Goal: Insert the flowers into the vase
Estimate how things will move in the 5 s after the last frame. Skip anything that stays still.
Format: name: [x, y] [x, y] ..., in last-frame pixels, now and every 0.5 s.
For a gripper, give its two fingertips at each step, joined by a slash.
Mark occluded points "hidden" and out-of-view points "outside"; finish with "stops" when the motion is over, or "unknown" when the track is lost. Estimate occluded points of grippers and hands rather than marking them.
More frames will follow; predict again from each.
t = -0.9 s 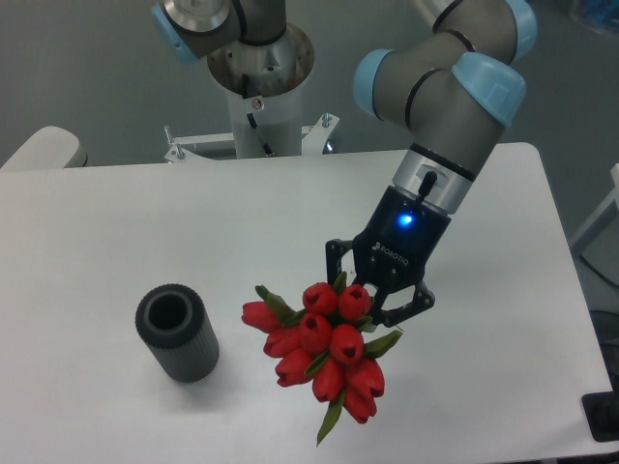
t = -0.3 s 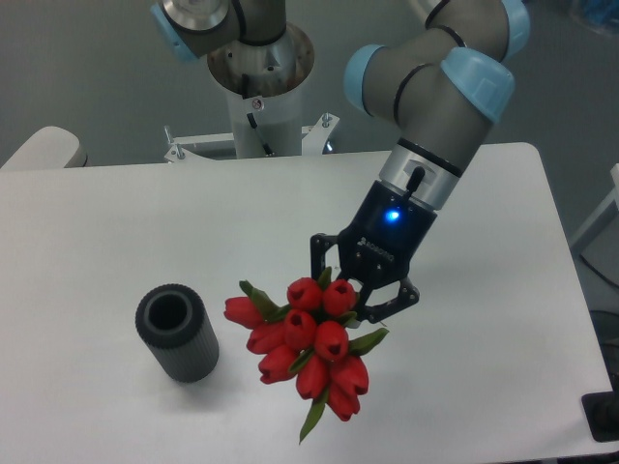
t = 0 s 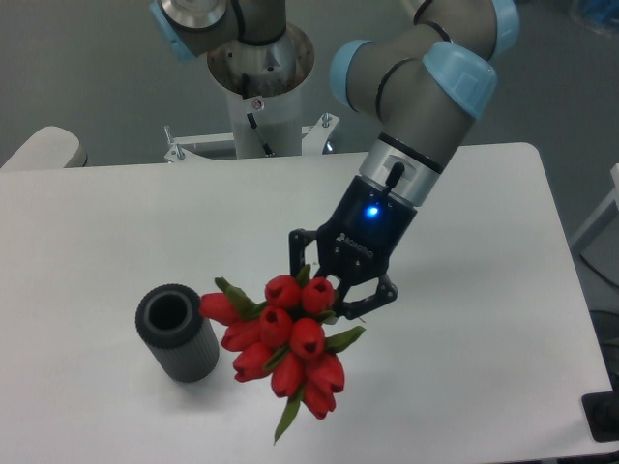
red tulip bouquet: [287, 342] [246, 319] [183, 297] [106, 276] [66, 259] [54, 254] [61, 264] [72, 279] [85, 292] [98, 301] [117, 304]
gripper: [313, 337]/[298, 327] [263, 328]/[251, 319] [209, 316]/[198, 305] [140, 302]/[131, 290] [103, 293]/[95, 281] [88, 286]/[81, 274] [93, 291]/[87, 279] [106, 303]/[100, 292] [113, 314]/[107, 301] [127, 321]/[120, 308] [137, 328]/[126, 306]

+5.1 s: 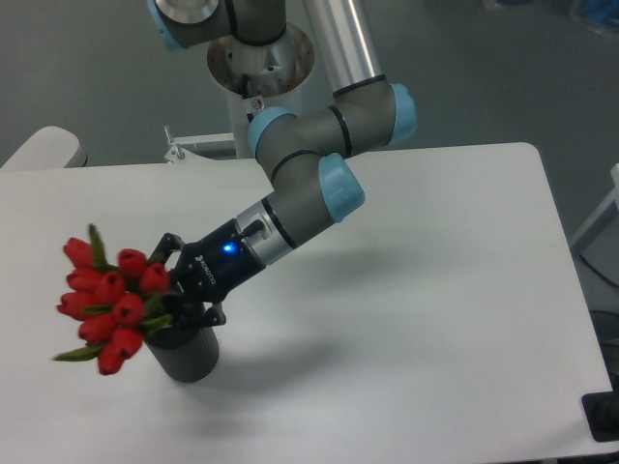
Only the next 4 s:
red tulip bouquet: [122, 304] [144, 312] [154, 313] [165, 311] stops
gripper: [142, 330]/[129, 305] [152, 332]/[136, 304] [163, 338]/[137, 288] [184, 335]/[154, 281] [205, 328]/[173, 276] [280, 317]/[239, 272] [406, 296]/[351, 263] [501, 289]/[441, 265] [541, 301]/[486, 266]

